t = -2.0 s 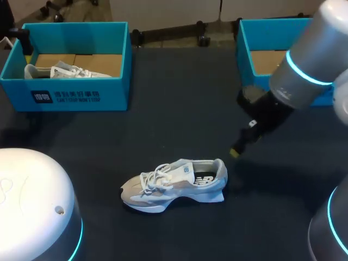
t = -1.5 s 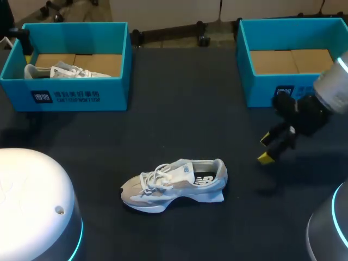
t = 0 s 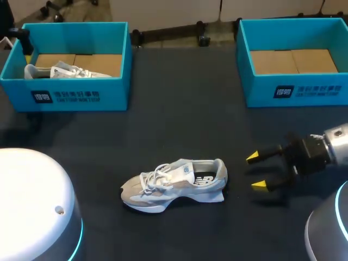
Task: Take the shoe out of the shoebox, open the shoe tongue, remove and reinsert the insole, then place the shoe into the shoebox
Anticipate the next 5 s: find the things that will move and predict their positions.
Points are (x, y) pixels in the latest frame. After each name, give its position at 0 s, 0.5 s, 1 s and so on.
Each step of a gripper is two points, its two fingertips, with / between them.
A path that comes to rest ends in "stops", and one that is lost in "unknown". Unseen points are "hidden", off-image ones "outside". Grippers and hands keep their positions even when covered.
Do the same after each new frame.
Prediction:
robot's right gripper: (253, 186)/(249, 163) (246, 190)/(242, 167) (231, 192)/(227, 168) (224, 193)/(219, 169) (218, 196)/(213, 171) (215, 193)/(211, 169) (212, 194)/(207, 170) (209, 196)/(202, 171) (206, 195)/(200, 173) (203, 196)/(201, 173) (202, 197)/(201, 174)

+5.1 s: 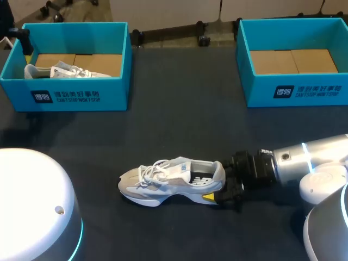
robot's left gripper: (27, 62)/outside (33, 65)/(3, 65) (57, 72)/(26, 82) (58, 74)/(35, 92) (72, 92)/(64, 116) (69, 101)/(73, 124) (86, 119)/(104, 135) (99, 122)/(117, 136) (114, 138)/(143, 146) (138, 145)/(170, 146) (145, 153)/(177, 152)

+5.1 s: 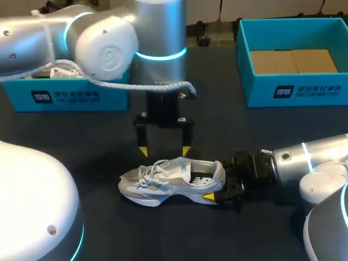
robot's left gripper: (149, 154)/(181, 153) (165, 160)/(196, 161) (165, 168)/(195, 173) (162, 170)/(186, 175) (165, 167)/(182, 171) (166, 169)/(171, 170) (150, 169)/(152, 169) (128, 171)/(130, 171) (123, 178)/(125, 178) (110, 177)/(129, 174) (113, 159)/(136, 158)

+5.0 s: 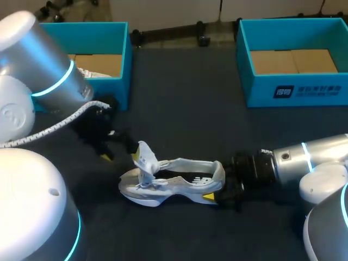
robot's left gripper: (113, 159)/(136, 158) (135, 141)/(143, 145) (157, 144)/(157, 144) (167, 144)/(167, 144) (186, 160)/(186, 160) (193, 163)/(193, 163) (189, 177)/(189, 177) (185, 190)/(185, 191) (183, 190)/(183, 190) (179, 192)/(178, 192) (181, 191)/(181, 191)

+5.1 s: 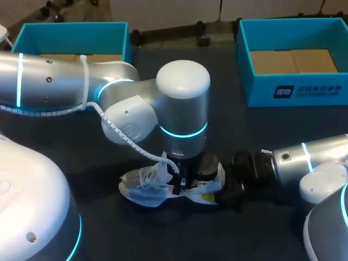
black and blue insole: (175, 182) (175, 182) (175, 181) (176, 180) (175, 176) (175, 173) (176, 171) (179, 168) (186, 166) (195, 165) (197, 166)
robot's left gripper: (182, 192)/(182, 192) (184, 187)/(182, 194) (185, 183)/(183, 191) (185, 178)/(185, 179) (183, 176)/(183, 177) (185, 173)/(184, 174) (180, 169)/(180, 170) (180, 167)/(180, 168) (187, 164)/(187, 165) (201, 164)/(201, 165) (205, 157)/(207, 175)

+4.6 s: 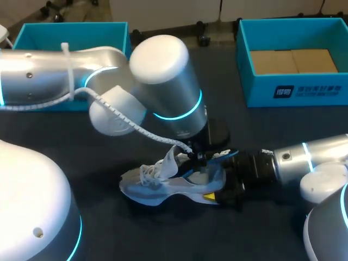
robot's left gripper: (202, 162)/(203, 165) (204, 158)/(206, 176) (199, 161)/(203, 179) (202, 167)/(207, 181) (203, 165)/(208, 179) (205, 166)/(210, 177) (210, 172)/(210, 173) (209, 173)/(209, 173) (209, 160)/(213, 170) (209, 156)/(213, 166) (210, 157)/(211, 159)

